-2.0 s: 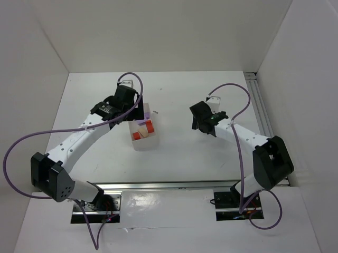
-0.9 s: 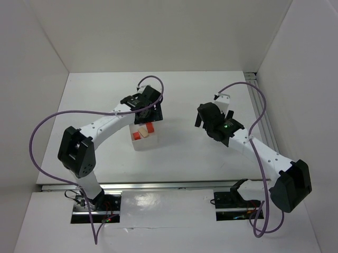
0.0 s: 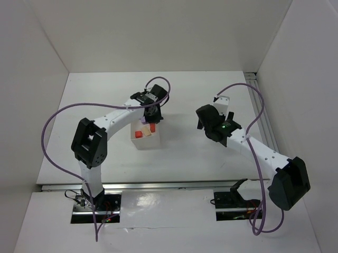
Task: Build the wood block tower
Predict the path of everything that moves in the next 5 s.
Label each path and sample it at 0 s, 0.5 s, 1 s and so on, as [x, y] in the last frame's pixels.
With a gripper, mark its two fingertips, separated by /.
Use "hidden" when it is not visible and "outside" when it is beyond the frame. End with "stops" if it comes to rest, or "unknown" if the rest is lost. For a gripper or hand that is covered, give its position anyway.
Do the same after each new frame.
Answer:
white perforated plastic bin: [145, 126] [178, 115] [189, 117] [192, 122] [192, 124] [198, 122] [204, 120] [210, 119] [214, 119] [209, 114] [140, 89]
plain red cube: [138, 134] [171, 125] hidden hidden hidden hidden hidden [183, 125] [176, 123] stops
red rectangular block: [153, 126] hidden hidden hidden hidden hidden hidden [185, 113] stops
natural wood block: [146, 131] hidden hidden hidden hidden hidden hidden hidden [193, 122] stops
purple wedge block: [144, 121] hidden hidden hidden hidden hidden hidden hidden hidden hidden [193, 110]
robot's left gripper: [157, 122]/[157, 122] [185, 113]/[185, 113] [191, 114]/[191, 114] [189, 115]/[189, 115] [190, 115]/[190, 115] [196, 110]/[196, 110] [202, 108]/[202, 108] [208, 110]/[208, 110] [211, 115]/[211, 115] [210, 112]/[210, 112] [146, 86]/[146, 86]
robot's right gripper: [205, 122]/[223, 126] [211, 116]/[230, 121] [216, 117]/[236, 124] [217, 117]/[236, 124] [216, 118]/[235, 124] [216, 118]/[236, 124] [216, 118]/[236, 124] [217, 118]/[236, 124] [220, 113]/[239, 120] [226, 105]/[246, 113] [217, 104]/[237, 110]

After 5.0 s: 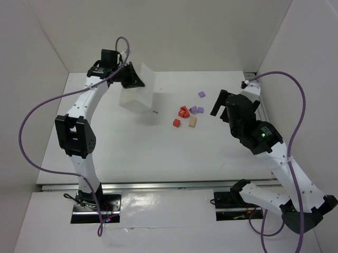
white perforated plastic bin: [137, 87] [100, 102] [92, 104] stops
plain red cube: [176, 123] [176, 123] [176, 123] [176, 123] [176, 123] [176, 123] [177, 123] [187, 124] stops
robot's left gripper: [145, 86]/[145, 86] [110, 98]/[110, 98] [97, 99]/[112, 95] [137, 98]/[155, 100] [126, 137]/[142, 136] [127, 135]/[143, 133] [128, 136]/[145, 135] [130, 139]/[146, 137] [130, 138]/[147, 137] [129, 137]/[146, 136] [128, 137]/[144, 136]
robot's right gripper: [217, 104]/[237, 110] [200, 113]/[220, 116] [197, 118]/[216, 119] [183, 119]/[201, 121] [173, 117]/[187, 119] [171, 121]/[181, 123] [174, 121]/[180, 122] [185, 121]/[196, 124] [179, 112]/[190, 115] [173, 109]/[183, 111] [163, 113]/[174, 113]

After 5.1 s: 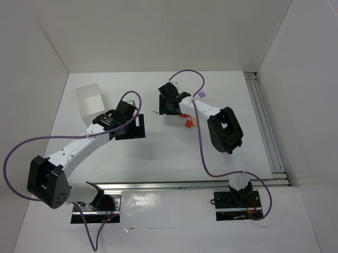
red cube with white letter: [182, 113] [182, 113] [182, 113] [182, 113] [182, 113] [179, 114] [173, 114] [170, 114] [170, 114] [170, 114] hidden
red rectangular block: [185, 112] [186, 112] [186, 112] [186, 112] [186, 112] [187, 112] [187, 112] [187, 112] [186, 112] [185, 113] [179, 118]
robot's left gripper: [127, 137]/[144, 136] [125, 136]/[142, 134] [125, 136]/[142, 134] [122, 135]/[139, 133] [119, 134]/[136, 130] [117, 136]/[134, 132] [115, 135]/[132, 131] [117, 135]/[133, 131] [117, 136]/[134, 132] [118, 136]/[134, 132] [113, 135]/[130, 132]
robot's right gripper: [163, 113]/[174, 113] [175, 105]/[186, 106] [173, 109]/[184, 110] [162, 115]/[173, 115] [173, 106]/[186, 107] [169, 112]/[182, 112] [167, 114]/[181, 114] [181, 108]/[191, 109] [181, 110]/[188, 110] [185, 112]/[188, 112] [181, 116]/[183, 115]

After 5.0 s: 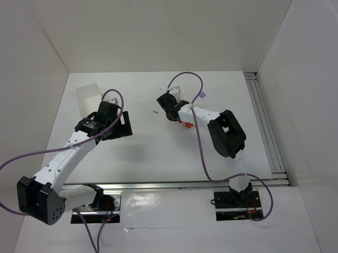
red rectangular block: [179, 118] hidden hidden hidden [173, 138] [174, 137] [180, 133] [181, 130] stops
robot's left gripper: [114, 135]/[131, 132] [104, 134]/[122, 129] [105, 134]/[122, 129] [105, 134]/[123, 129] [105, 134]/[123, 129] [106, 134]/[123, 129] [108, 133]/[125, 128] stops
robot's right gripper: [181, 116]/[184, 115] [180, 129]/[181, 128] [174, 134]/[178, 130] [163, 134]/[175, 127] [165, 137]/[180, 131] [170, 137]/[185, 133] [184, 132]/[199, 129] [178, 127]/[195, 126] [173, 123]/[187, 123] [163, 115]/[177, 114] [167, 115]/[177, 113]

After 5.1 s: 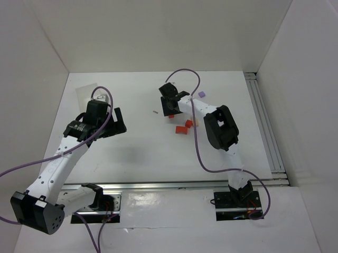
red cube with white letter: [171, 115] hidden hidden hidden hidden hidden hidden hidden [178, 127] stops
robot's right gripper: [168, 114]/[176, 113] [170, 115]/[175, 114] [175, 116]/[181, 116] [176, 123]/[182, 124] [176, 125]/[182, 126] [175, 129]/[184, 129] [172, 128]/[182, 128] [172, 126]/[187, 127] [185, 112]/[198, 115] [184, 119]/[194, 121] [185, 122]/[192, 124]

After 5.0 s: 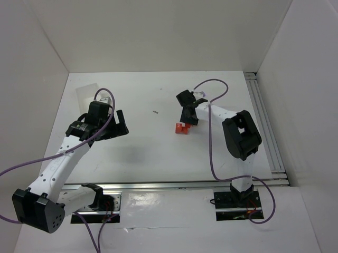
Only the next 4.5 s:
robot's right gripper: [185, 122]/[192, 123] [187, 120]/[192, 121] [189, 123]/[195, 124] [186, 126]/[192, 127] [185, 128]/[191, 128] [183, 127]/[190, 128] [182, 122]/[190, 123] [176, 119]/[193, 121] [172, 125]/[189, 125] [174, 125]/[190, 125]

